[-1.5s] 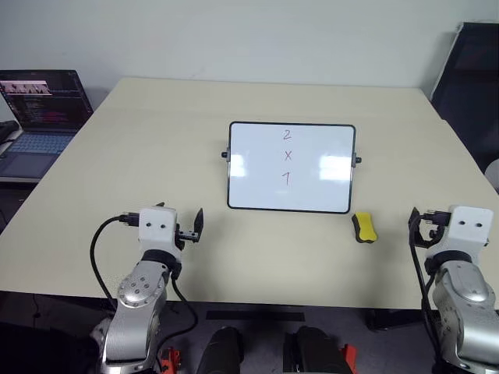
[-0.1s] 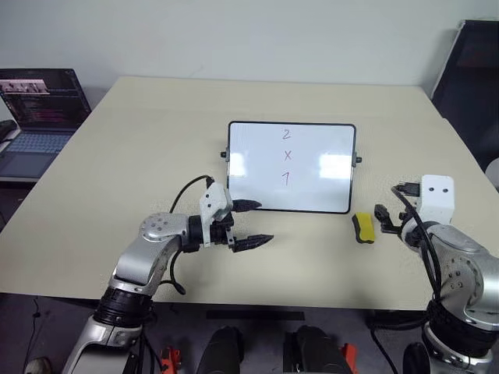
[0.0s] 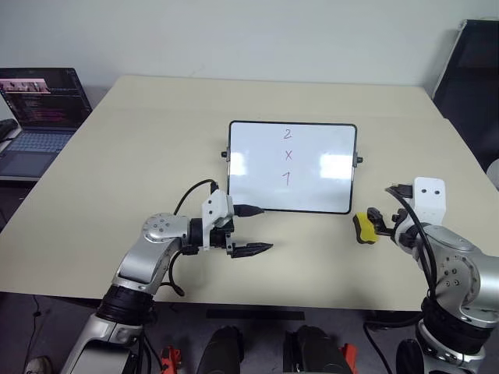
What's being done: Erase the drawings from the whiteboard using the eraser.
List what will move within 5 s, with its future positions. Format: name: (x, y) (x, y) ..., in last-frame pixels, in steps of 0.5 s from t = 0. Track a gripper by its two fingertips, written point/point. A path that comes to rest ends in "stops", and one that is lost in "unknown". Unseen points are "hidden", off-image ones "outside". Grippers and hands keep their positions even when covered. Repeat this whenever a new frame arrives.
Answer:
yellow and black eraser: (364, 228) (364, 228) (364, 228) (364, 228) (370, 183) (339, 148) (299, 134) (295, 139) (300, 140) (309, 138) (301, 142)
left gripper: (265, 210)/(274, 245) (263, 211)/(269, 246) (261, 212)/(264, 248) (260, 210)/(264, 245) (264, 186)/(275, 219) (245, 162)/(268, 184) (220, 158)/(249, 174) (213, 153)/(243, 170) (212, 150)/(244, 166) stops
right gripper: (369, 209)/(402, 213) (361, 214)/(393, 217) (353, 220)/(384, 221) (355, 222)/(376, 223) (359, 174)/(379, 175) (329, 142)/(347, 139) (289, 132)/(307, 125) (286, 137)/(303, 130) (290, 139)/(308, 132) (300, 137)/(317, 129) (292, 141)/(309, 134)

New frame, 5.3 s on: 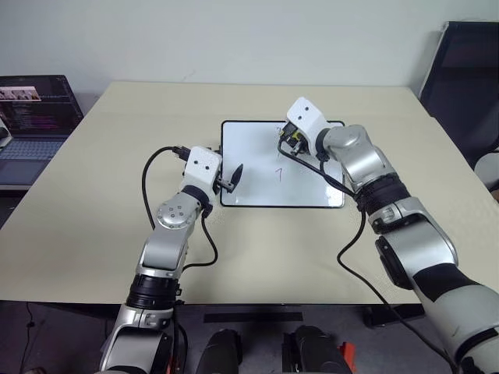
yellow and black eraser: (293, 139) (289, 138) (283, 138) (279, 139) (296, 136) (312, 148) (329, 170) (337, 177) (321, 161) (298, 152) (294, 156)
left gripper: (211, 148)/(242, 164) (210, 149)/(241, 165) (209, 147)/(241, 162) (207, 145)/(239, 161) (207, 146)/(239, 162) (217, 149)/(249, 168) (225, 174)/(255, 195) (230, 188)/(259, 209) (239, 180)/(266, 202) (245, 174)/(271, 197) (246, 173)/(271, 196)
right gripper: (283, 137)/(301, 131) (279, 135)/(296, 129) (273, 135)/(291, 129) (269, 136)/(287, 129) (286, 132)/(304, 126) (300, 144)/(319, 137) (317, 163)/(337, 159) (326, 169)/(345, 166) (309, 154)/(328, 151) (287, 149)/(305, 143) (283, 155)/(301, 147)

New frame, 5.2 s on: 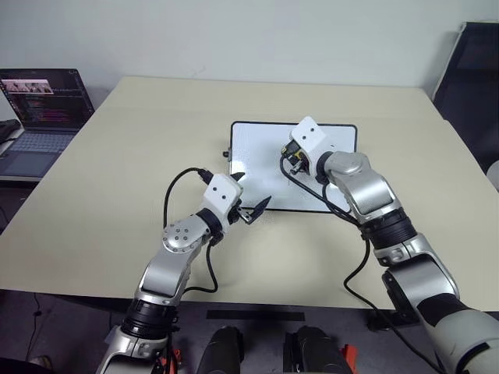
yellow and black eraser: (296, 158) (305, 164) (314, 169) (331, 168) (319, 202) (324, 189) (300, 170) (293, 175) (288, 185) (294, 179) (295, 184)
left gripper: (246, 173)/(271, 196) (245, 172)/(271, 194) (244, 171)/(271, 193) (239, 175)/(266, 197) (237, 183)/(265, 203) (236, 181)/(265, 202) (236, 182)/(264, 204) (232, 179)/(260, 201) (225, 173)/(255, 194) stops
right gripper: (285, 157)/(302, 150) (295, 163)/(312, 155) (304, 168)/(321, 161) (320, 163)/(338, 158) (306, 193)/(327, 193) (311, 182)/(331, 178) (290, 169)/(307, 161) (283, 175)/(300, 168) (279, 186)/(296, 178) (285, 179)/(302, 172) (286, 185)/(303, 177)

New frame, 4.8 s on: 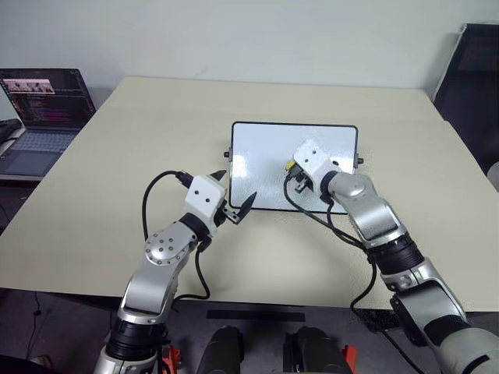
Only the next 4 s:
yellow and black eraser: (299, 175) (290, 197) (330, 174) (361, 186) (373, 210) (380, 226) stops
left gripper: (227, 171)/(257, 192) (225, 170)/(256, 191) (235, 162)/(264, 186) (264, 167)/(286, 199) (290, 200)/(299, 236) (303, 217)/(305, 255) (299, 211)/(302, 249) (299, 208)/(303, 246) (294, 196)/(301, 234)
right gripper: (289, 176)/(306, 168) (281, 198)/(298, 190) (318, 170)/(337, 163) (348, 177)/(369, 176) (361, 202)/(382, 202) (369, 218)/(390, 220) (368, 221)/(393, 222) (364, 219)/(396, 219) (364, 206)/(398, 207)

